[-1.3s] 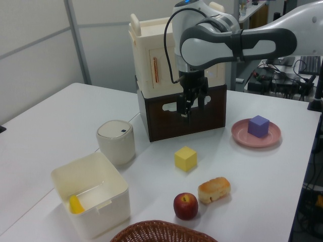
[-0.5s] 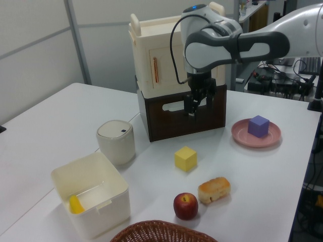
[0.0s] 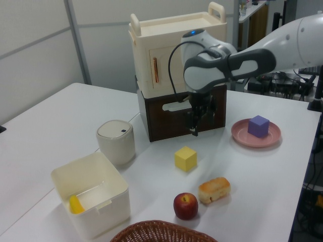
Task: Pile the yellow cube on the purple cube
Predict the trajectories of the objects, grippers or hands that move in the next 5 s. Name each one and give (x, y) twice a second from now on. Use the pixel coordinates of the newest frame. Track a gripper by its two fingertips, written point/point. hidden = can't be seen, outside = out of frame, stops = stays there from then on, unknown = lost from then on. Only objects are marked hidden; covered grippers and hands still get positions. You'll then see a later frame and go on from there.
yellow cube: (186, 159) (186, 159) (186, 159) (185, 156) (186, 146) (205, 125) (229, 111) (250, 106) (260, 106) (261, 107) (259, 112)
gripper: (211, 123)/(196, 135) (205, 139)/(190, 151) (195, 152)/(181, 164) (190, 157)/(178, 167) (190, 145)/(180, 153) (210, 122)/(201, 130) (234, 109)/(228, 117) (255, 104)/(248, 111) (265, 105)/(259, 112) stops

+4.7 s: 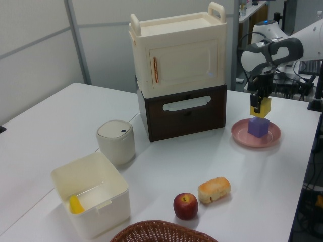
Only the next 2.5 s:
yellow cube: (260, 107) (258, 114) stops
gripper: (264, 105)/(258, 112) (265, 102)/(255, 113) (264, 102)/(254, 113) (242, 98)/(231, 108) (210, 102)/(196, 114) (195, 112)/(180, 126)

